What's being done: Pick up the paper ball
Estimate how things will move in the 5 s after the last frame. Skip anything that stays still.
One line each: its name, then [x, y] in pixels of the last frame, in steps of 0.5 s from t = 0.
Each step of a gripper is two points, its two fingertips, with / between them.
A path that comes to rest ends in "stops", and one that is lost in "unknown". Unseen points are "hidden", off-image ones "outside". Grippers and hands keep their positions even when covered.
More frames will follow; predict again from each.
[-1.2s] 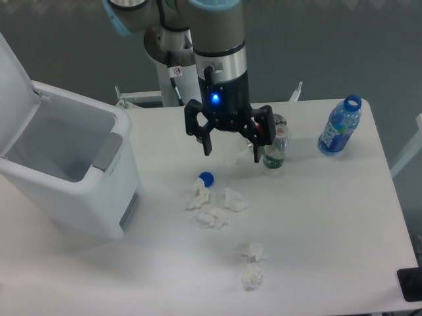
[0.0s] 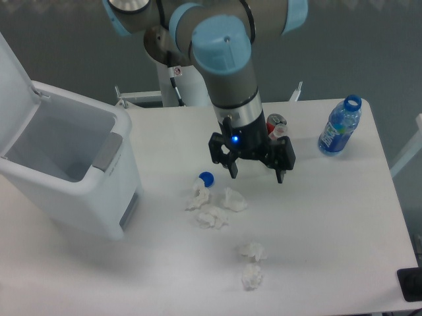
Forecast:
white crumpled paper ball: [251, 277] [251, 277] [251, 277] [251, 277] [251, 277] [251, 277] [251, 277] [251, 277] [251, 277] [247, 277] [242, 272]
gripper: [280, 179]/[237, 174] [286, 207]/[244, 204] [280, 235]/[238, 232] [269, 254]/[231, 244] [270, 264]/[233, 250] [275, 277]/[238, 261] [267, 277]/[233, 260] [266, 279]/[232, 261] [262, 279]/[233, 263] [258, 277]/[237, 266] [245, 272]/[243, 271]

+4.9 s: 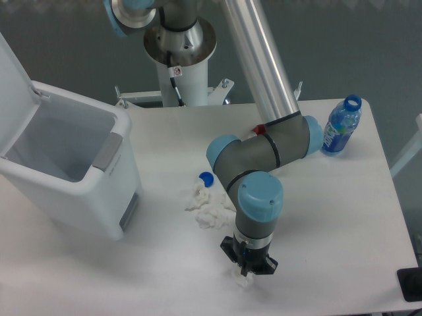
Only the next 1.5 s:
white crumpled paper ball: [243, 276] [240, 258] [238, 239] [236, 221]
gripper: [248, 272]/[245, 270] [244, 271]/[244, 271] [239, 248]/[239, 248] [234, 215]/[234, 215]

